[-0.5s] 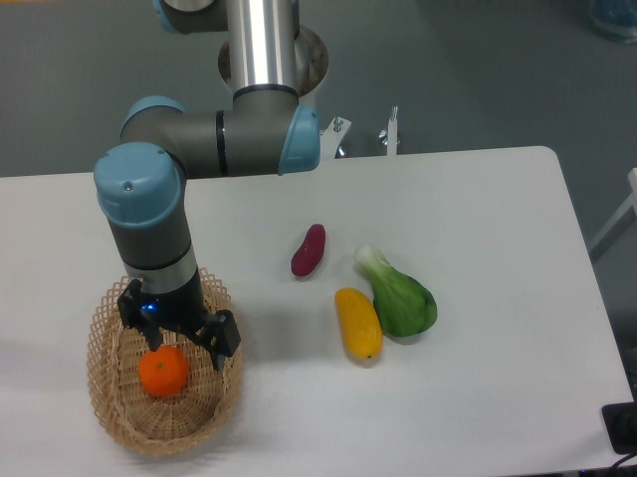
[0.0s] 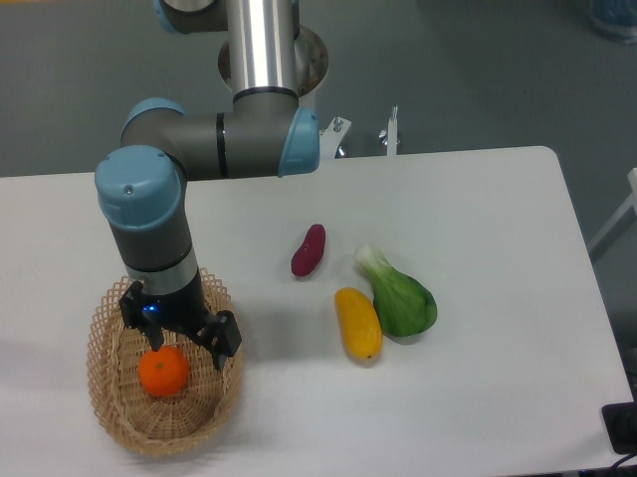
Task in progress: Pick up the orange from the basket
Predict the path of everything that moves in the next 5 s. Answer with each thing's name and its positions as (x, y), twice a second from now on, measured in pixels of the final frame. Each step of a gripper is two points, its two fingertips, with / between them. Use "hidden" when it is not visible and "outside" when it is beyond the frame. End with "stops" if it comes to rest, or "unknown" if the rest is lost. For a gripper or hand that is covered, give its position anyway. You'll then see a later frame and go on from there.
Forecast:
orange: (163, 372) (163, 372) (163, 372) (163, 372) (163, 372) (163, 372) (162, 373) (160, 374) (169, 372) (237, 352) (300, 333)
gripper: (219, 363)/(161, 346) (220, 363)/(163, 345) (215, 378)/(175, 343) (185, 386)/(145, 352) (177, 381)/(140, 347) (183, 386)/(145, 353) (181, 384)/(148, 356) (179, 384)/(150, 359) (180, 377)/(149, 353) (250, 358)/(213, 332) (332, 338)/(293, 312)

